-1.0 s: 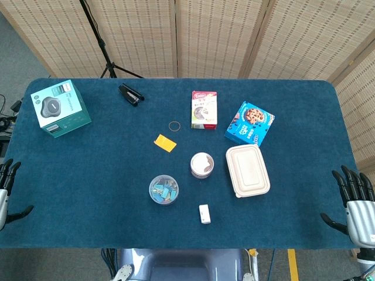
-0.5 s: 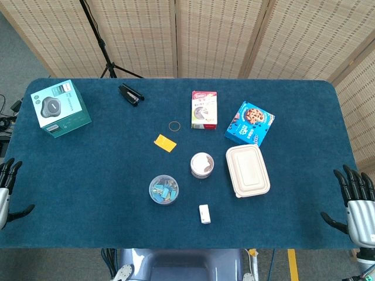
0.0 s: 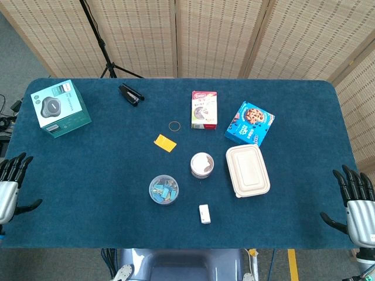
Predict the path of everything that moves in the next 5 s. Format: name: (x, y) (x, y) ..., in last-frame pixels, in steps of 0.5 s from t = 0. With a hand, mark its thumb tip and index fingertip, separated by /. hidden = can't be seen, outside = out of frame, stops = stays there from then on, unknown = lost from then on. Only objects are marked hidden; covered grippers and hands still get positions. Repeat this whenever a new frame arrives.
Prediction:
left robot hand: (42, 200)/(32, 157) (78, 180)/(83, 138) (115, 155)/(128, 117) (136, 149)/(148, 119) (147, 148)/(153, 130) (153, 146)/(157, 133) (155, 146)/(160, 133) (158, 144)/(162, 134) (159, 143)/(163, 135) (158, 143)/(161, 137) (158, 142)/(159, 139)
right robot hand: (321, 213)/(333, 170) (320, 212)/(332, 169) (322, 209)/(333, 167) (327, 207)/(339, 165) (329, 206)/(342, 165) (330, 206)/(342, 164) stops

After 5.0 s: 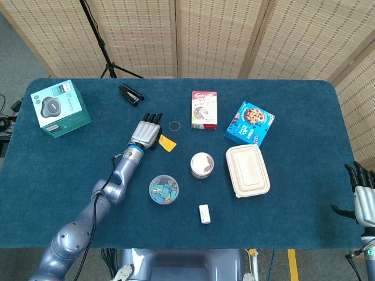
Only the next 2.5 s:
yellow tape strip: (166, 143) (167, 143) (168, 144) (170, 147) (172, 157) (156, 149)
left robot hand: (158, 142)/(159, 139) (159, 141)/(160, 139) (163, 142)/(164, 140) (167, 146)/(169, 143) (167, 153)/(169, 150) (149, 146)/(151, 143)

